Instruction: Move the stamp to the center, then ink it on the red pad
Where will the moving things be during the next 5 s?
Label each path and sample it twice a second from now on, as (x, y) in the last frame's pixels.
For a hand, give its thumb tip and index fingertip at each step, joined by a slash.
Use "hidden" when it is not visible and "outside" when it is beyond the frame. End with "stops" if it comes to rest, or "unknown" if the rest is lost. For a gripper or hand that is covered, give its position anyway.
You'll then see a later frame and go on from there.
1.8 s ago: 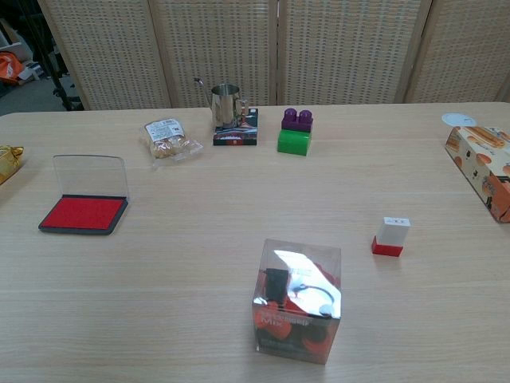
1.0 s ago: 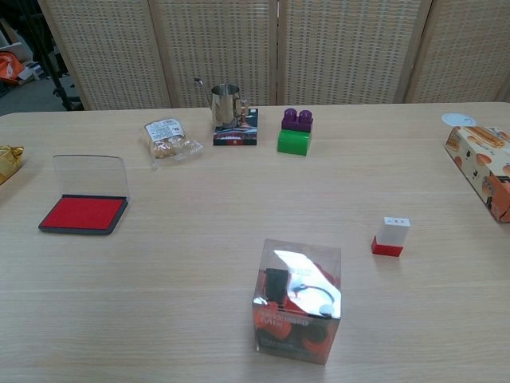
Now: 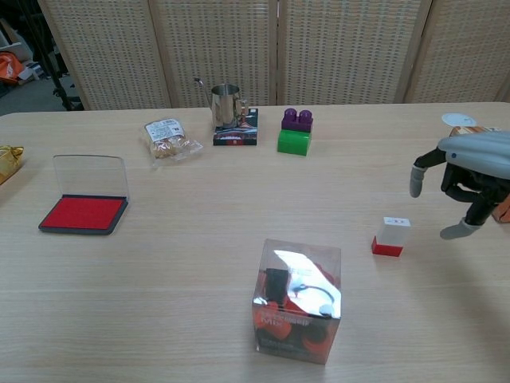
white and red stamp: (390, 237) (390, 237) (390, 237) (378, 231) (336, 217) (273, 217) (242, 226) (237, 222) (236, 225) (236, 231) (238, 233)
right robot hand: (443, 235)/(415, 195) (424, 240)/(403, 206) (408, 240)/(394, 215) (393, 228)/(385, 213) (348, 210)/(343, 199) (283, 212)/(277, 199) (252, 222)/(245, 208) (246, 220)/(242, 205) (245, 224)/(239, 207) (245, 227)/(238, 210) (247, 230)/(237, 209)

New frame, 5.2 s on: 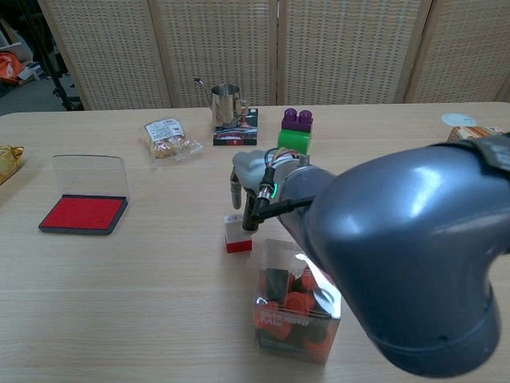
left robot hand: outside outside outside outside (44, 156)/(116, 48) (174, 152)/(218, 69) (206, 196)/(235, 132) (222, 221)/(239, 178) (235, 231)/(246, 195) (233, 233)/(243, 207) (232, 235)/(242, 214)
right robot hand: (248, 231)/(237, 207) (289, 176)/(263, 126) (375, 119)/(333, 26) outside outside outside outside outside outside outside outside

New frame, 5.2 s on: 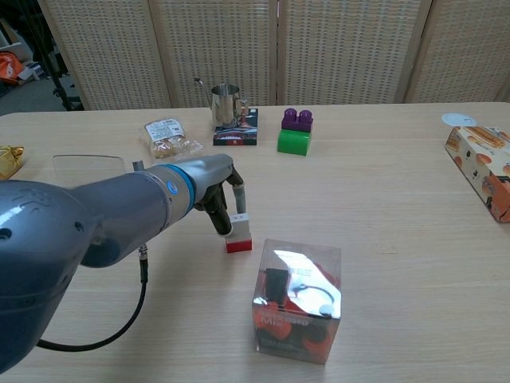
white and red stamp: (238, 233) (238, 233) (237, 226) (203, 196) (119, 169) (66, 180) (65, 191) (69, 197) (70, 199) (71, 200) (70, 190)
left robot hand: (232, 235)/(241, 215) (232, 233)/(240, 216) (231, 226)/(240, 210) (196, 194)/(205, 180) (112, 162)/(120, 152) (57, 172)/(64, 163) (57, 182)/(64, 174) (63, 189)/(69, 181) (64, 192)/(70, 184) (65, 194)/(70, 186) (63, 182)/(69, 175)

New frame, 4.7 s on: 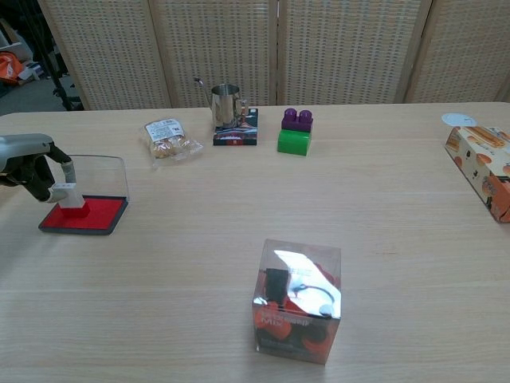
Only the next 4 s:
white and red stamp: (71, 200) (70, 182) (85, 179) (118, 189) (132, 197) (136, 202) stops
left robot hand: (65, 194)/(71, 187) (61, 175)/(68, 167) (75, 172)/(84, 163) (110, 183)/(119, 173) (123, 191)/(133, 181) (128, 196)/(137, 186) (129, 200)/(138, 188) (126, 198)/(140, 181) (112, 161)/(134, 110)

